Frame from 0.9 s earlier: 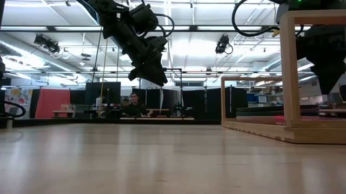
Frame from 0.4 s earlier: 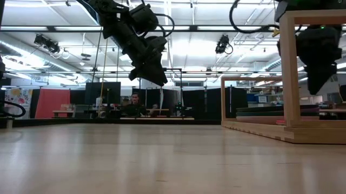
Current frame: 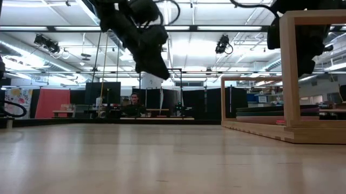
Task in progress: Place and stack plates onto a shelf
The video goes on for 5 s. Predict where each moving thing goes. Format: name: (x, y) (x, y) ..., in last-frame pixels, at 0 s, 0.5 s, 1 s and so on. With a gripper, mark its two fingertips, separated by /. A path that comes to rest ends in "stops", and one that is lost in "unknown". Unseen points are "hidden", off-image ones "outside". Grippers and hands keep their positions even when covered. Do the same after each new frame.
robot's left gripper: (166, 79)/(168, 77) (147, 42)/(147, 38) (94, 39)/(92, 35) (80, 41)/(76, 36) (80, 36)/(76, 33) (81, 30)/(77, 27) (88, 42)/(85, 40) (89, 48)/(86, 46) (86, 56)/(83, 55) (90, 49)/(86, 47) (91, 53)/(88, 51)
robot's right gripper: (287, 80)/(287, 84) (283, 57)/(283, 61) (296, 41)/(294, 46) (295, 23)/(292, 28) (298, 5)/(295, 11) outside/(280, 1) (275, 17)/(271, 22) (272, 30)/(268, 34) (270, 44)/(267, 48) (270, 45)/(267, 49) (270, 49)/(267, 52)

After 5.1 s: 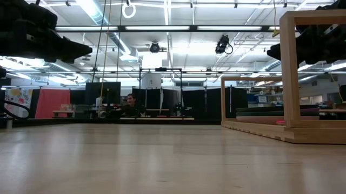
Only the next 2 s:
robot's left gripper: (91, 53)/(88, 51) (92, 47)/(89, 46) (92, 47)/(89, 45) (91, 43)/(88, 41) (92, 43)/(88, 41)

